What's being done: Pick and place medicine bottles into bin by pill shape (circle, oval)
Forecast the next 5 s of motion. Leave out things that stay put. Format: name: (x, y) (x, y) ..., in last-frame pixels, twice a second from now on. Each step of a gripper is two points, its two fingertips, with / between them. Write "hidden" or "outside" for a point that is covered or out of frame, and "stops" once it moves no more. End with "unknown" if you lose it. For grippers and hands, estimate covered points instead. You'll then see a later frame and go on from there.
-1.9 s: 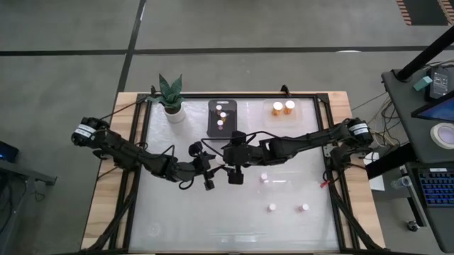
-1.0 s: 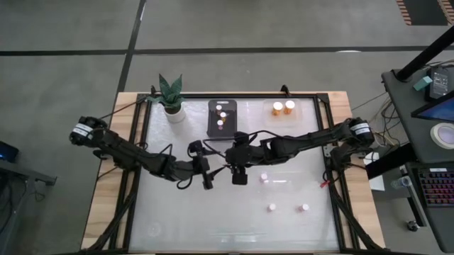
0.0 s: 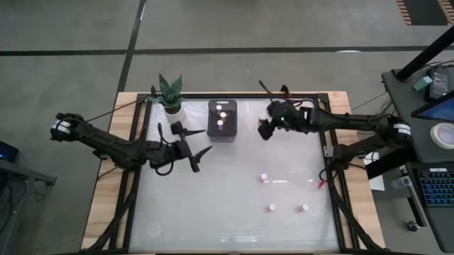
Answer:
orange pill bottle with white cap: (262, 125) hidden hidden hidden hidden hidden (280, 116) stops
robot's left gripper: (206, 131)/(212, 145) (206, 131)/(212, 145) (206, 129)/(212, 143) (206, 128)/(212, 142) (206, 128)/(212, 142) (206, 128)/(212, 142) (206, 128)/(212, 142) (206, 128)/(212, 142) (212, 141)/(216, 156) (232, 151)/(236, 166) (244, 161)/(248, 177)
robot's right gripper: (259, 120)/(266, 114) (273, 106)/(280, 103) (275, 109)/(283, 106) (273, 110)/(280, 107) (275, 113)/(283, 110) (274, 113)/(284, 110) (274, 111)/(282, 107) (267, 129)/(274, 121) (269, 150)/(271, 138) (274, 153)/(274, 140) (276, 142)/(277, 128)

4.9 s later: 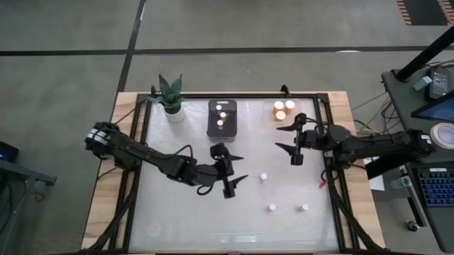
small clear bottle with white cap: (263, 178) (263, 178) (263, 178) (263, 178) (263, 178) (263, 178) (263, 178) (263, 178) (263, 178) (260, 172) (236, 138)
robot's left gripper: (243, 159)/(247, 175) (250, 164)/(254, 180) (255, 169)/(258, 184) (259, 173)/(263, 187) (260, 171)/(265, 184) (261, 169)/(265, 182) (262, 169)/(267, 181) (263, 170)/(267, 182) (264, 172)/(266, 178) (262, 168)/(263, 172) (239, 134)/(241, 138)
robot's right gripper: (275, 143)/(276, 129) (280, 140)/(281, 126) (286, 135)/(288, 121) (285, 144)/(284, 130) (284, 145)/(283, 132) (284, 145)/(283, 132) (284, 145)/(283, 131) (284, 145)/(283, 131) (284, 144)/(283, 131) (282, 143)/(282, 130) (281, 141)/(282, 128)

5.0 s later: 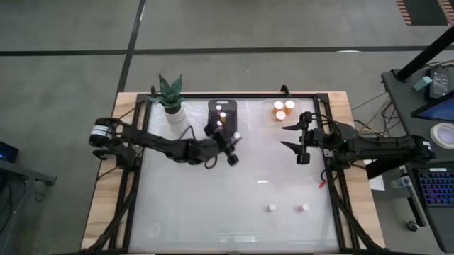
small clear bottle with white cap: (236, 138) (234, 129) (231, 121) (230, 120) stops
robot's left gripper: (239, 134)/(241, 138) (227, 113)/(230, 116) (229, 115)/(232, 118) (230, 116)/(233, 119) (229, 117)/(232, 120) (228, 116)/(233, 120) (233, 117)/(237, 122) (233, 133)/(236, 141) (228, 149)/(230, 158) stops
robot's right gripper: (281, 141)/(282, 128) (280, 139)/(282, 126) (280, 139)/(282, 126) (280, 139)/(282, 126) (280, 139)/(282, 126) (280, 139)/(282, 126) (280, 138)/(282, 126) (279, 139)/(280, 128) (282, 151)/(278, 144) (278, 178)/(273, 171) (279, 187)/(283, 178)

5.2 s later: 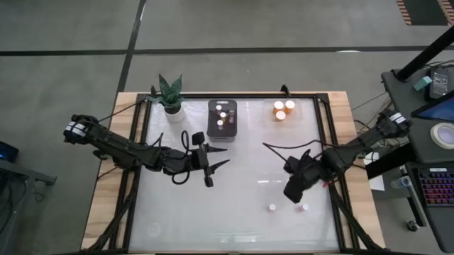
robot's left gripper: (227, 150)/(229, 159) (223, 150)/(225, 158) (212, 153)/(213, 162) (203, 151)/(204, 160) (201, 150)/(202, 159) (201, 150)/(202, 159) (201, 150)/(202, 159) (193, 146)/(195, 155) stops
robot's right gripper: (286, 189)/(291, 180) (295, 203)/(303, 195) (276, 214)/(285, 208) (265, 210)/(276, 204) (270, 207)/(280, 201) (267, 210)/(276, 205) (268, 211)/(275, 207) (264, 207)/(269, 205) (241, 176)/(245, 173) (227, 140)/(230, 137) (232, 124)/(233, 120)

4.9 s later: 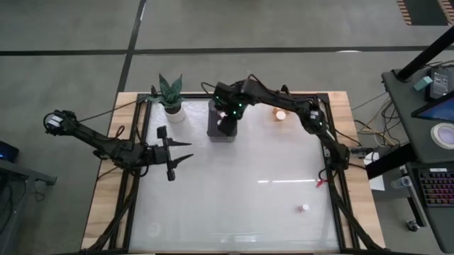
robot's left gripper: (192, 145)/(193, 154) (192, 145)/(193, 154) (192, 145)/(193, 154) (192, 145)/(193, 154) (192, 145)/(193, 154) (192, 145)/(193, 154) (192, 145)/(193, 154) (192, 145)/(193, 154) (193, 146)/(194, 155) (198, 154)/(199, 163) (225, 173)/(224, 182)
robot's right gripper: (228, 124)/(230, 121) (232, 124)/(233, 120) (230, 127)/(231, 123) (229, 127)/(229, 123) (228, 127)/(229, 122) (227, 128)/(229, 121) (232, 126)/(235, 119) (234, 152)/(237, 144) (247, 181)/(251, 173) (264, 214)/(269, 205) (289, 222)/(295, 215)

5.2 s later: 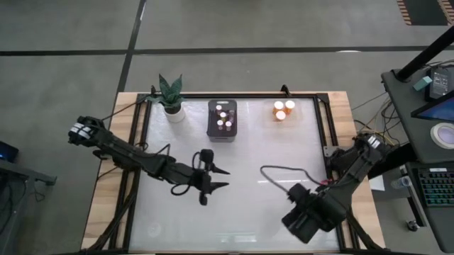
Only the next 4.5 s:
robot's left gripper: (230, 174)/(229, 183) (237, 172)/(236, 180) (241, 170)/(240, 178) (241, 170)/(240, 178) (241, 169)/(240, 177) (240, 169)/(239, 177) (229, 163)/(228, 171) (216, 155)/(216, 163) (209, 152)/(210, 160) (209, 151)/(209, 160)
robot's right gripper: (299, 214)/(305, 208) (305, 206)/(316, 201) (302, 209)/(314, 204) (300, 210)/(312, 206) (302, 210)/(310, 208) (303, 210)/(308, 208) (298, 210)/(304, 208) (278, 203)/(284, 200) (256, 185)/(261, 181) (243, 157)/(247, 153)

